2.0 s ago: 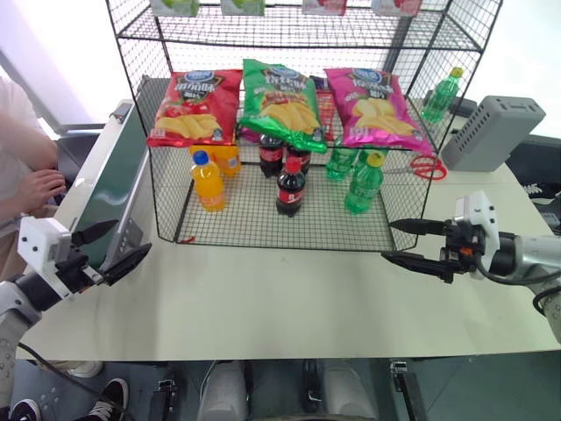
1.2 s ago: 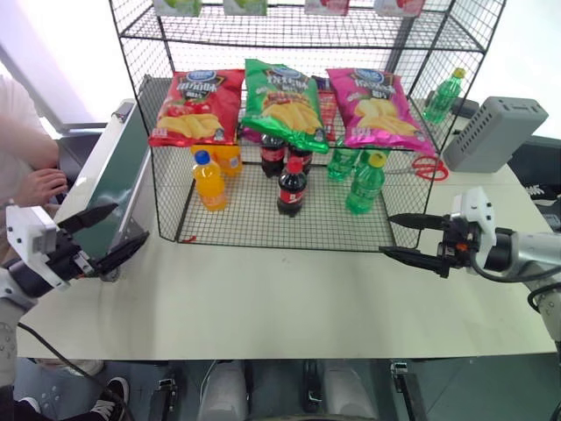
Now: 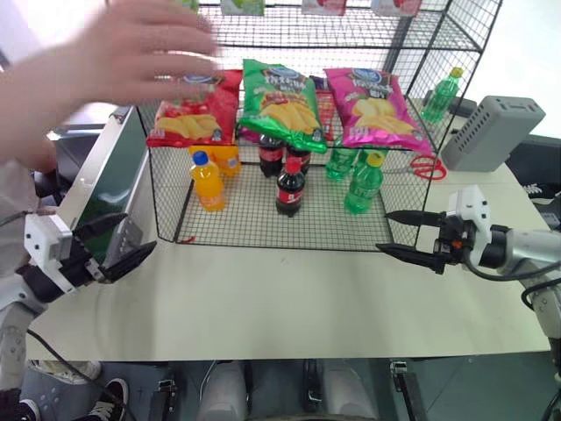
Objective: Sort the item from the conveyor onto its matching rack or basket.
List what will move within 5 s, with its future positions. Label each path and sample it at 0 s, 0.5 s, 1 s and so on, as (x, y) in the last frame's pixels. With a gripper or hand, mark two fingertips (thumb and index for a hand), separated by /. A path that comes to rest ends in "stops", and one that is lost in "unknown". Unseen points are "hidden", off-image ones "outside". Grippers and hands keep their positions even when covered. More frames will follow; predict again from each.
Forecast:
pink chip bag: (375, 111) (375, 111) (266, 103) (131, 84) (31, 81) (125, 42) (149, 95) (127, 117) (109, 148) (91, 179) (74, 212)
left gripper: (128, 214)/(158, 241) (131, 221)/(160, 248) (131, 219)/(160, 246) (131, 222)/(160, 248) (128, 222)/(158, 248) (128, 217)/(158, 244) (130, 216)/(159, 241) (94, 222)/(131, 251) (67, 234)/(103, 266) (39, 247)/(75, 282) (19, 255)/(53, 293)
right gripper: (384, 215)/(375, 246) (380, 216)/(372, 247) (377, 213)/(369, 244) (373, 212)/(366, 243) (368, 208)/(361, 240) (366, 210)/(359, 241) (364, 209)/(354, 240) (318, 212)/(312, 251) (302, 222)/(299, 263) (286, 232)/(286, 276) (274, 239)/(275, 285)
hand on the left: outside (18, 58)/(4, 37) (26, 75)/(19, 66) (40, 74)/(41, 64) (46, 70)/(53, 60) (7, 54)/(4, 33) (5, 58)/(3, 39) outside outside outside outside
hand on the right: (180, 16)/(212, 26) (310, 58)/(375, 77) (259, 39)/(298, 68) (120, 52)/(136, 50) (18, 63)/(26, 42) (107, 42)/(116, 32) (124, 86)/(139, 77) (37, 140)/(54, 146) (34, 158)/(53, 164) (31, 176)/(51, 181) (27, 191)/(50, 196)

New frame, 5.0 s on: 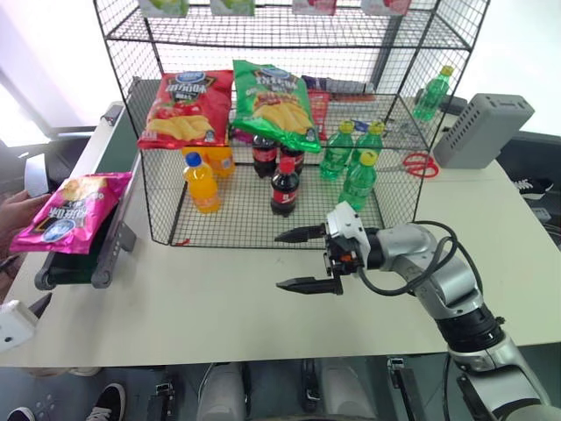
pink chip bag: (74, 212) (63, 218) (52, 224) (59, 226) (144, 234) (228, 242) (269, 213) (302, 158) (351, 98) (423, 95) (398, 119)
left gripper: (19, 255)/(53, 293) (20, 251)/(43, 277) (21, 246)/(32, 262) (37, 241)/(44, 247) (115, 238)/(122, 244) (193, 236)/(201, 241) (206, 227)/(213, 234) (196, 211)/(202, 222) (201, 203)/(207, 218) (214, 198)/(220, 215) (217, 185)/(226, 205)
right gripper: (274, 239)/(275, 285) (278, 235)/(277, 280) (281, 231)/(279, 276) (286, 231)/(285, 276) (297, 239)/(299, 288) (308, 247)/(314, 299) (320, 231)/(323, 273) (335, 201)/(333, 223) (356, 165)/(352, 172) (424, 145)/(419, 152) (427, 134)/(422, 142)
hand on the right: (27, 191)/(50, 196) (20, 198)/(40, 204) (13, 205)/(30, 212) (9, 198)/(23, 207) outside outside outside outside (21, 147)/(35, 163) (19, 152)/(34, 162) (17, 156)/(31, 166)

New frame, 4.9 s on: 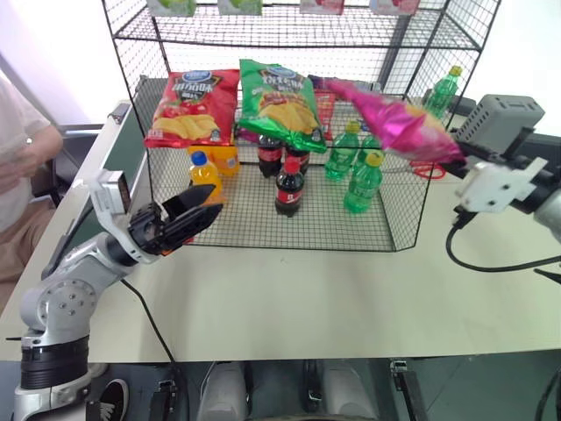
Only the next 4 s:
pink chip bag: (399, 124) (394, 102) (389, 100) (385, 99) (383, 104) stops
left gripper: (216, 185)/(224, 204) (224, 183)/(236, 207) (228, 170)/(242, 196) (229, 162)/(246, 189) (228, 163)/(245, 189) (228, 163)/(245, 189) (231, 163)/(249, 190) (223, 176)/(242, 202) (177, 215)/(201, 237)
right gripper: (429, 139)/(424, 147) (419, 114)/(415, 122) (412, 110)/(409, 118) (412, 106)/(406, 119) (431, 97)/(409, 135) (444, 94)/(415, 148) (445, 102)/(416, 156) (420, 143)/(391, 194) (348, 204)/(336, 245)
hand on the right: (18, 155)/(32, 165) (16, 158)/(29, 171) (15, 159)/(28, 172) (14, 160)/(28, 173) (14, 160)/(28, 173) (13, 161)/(27, 173) (13, 163)/(26, 176) (12, 163)/(25, 176) (7, 168)/(18, 182)

